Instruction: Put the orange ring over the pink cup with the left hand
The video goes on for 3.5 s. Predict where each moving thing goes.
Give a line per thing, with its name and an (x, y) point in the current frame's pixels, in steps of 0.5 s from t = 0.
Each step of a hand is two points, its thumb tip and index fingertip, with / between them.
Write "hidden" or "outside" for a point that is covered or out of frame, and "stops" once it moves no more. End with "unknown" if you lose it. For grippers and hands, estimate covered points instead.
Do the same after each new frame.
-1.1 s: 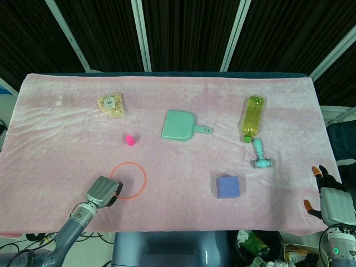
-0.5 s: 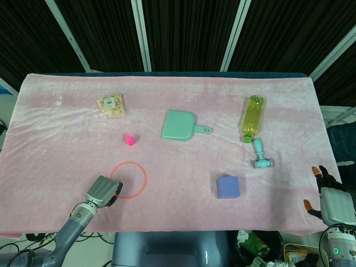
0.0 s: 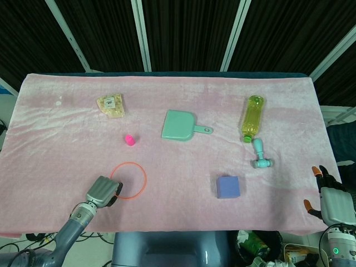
orange ring: (128, 180) (129, 172) (127, 154) (125, 136) (129, 136) (131, 141) stops
left robot hand: (116, 196)/(117, 194) (117, 189)/(118, 187) (116, 171)/(117, 169) (116, 153)/(117, 151) (121, 152)/(122, 149) (122, 161)/(124, 153) (107, 165)/(108, 154) (60, 191)/(53, 161)

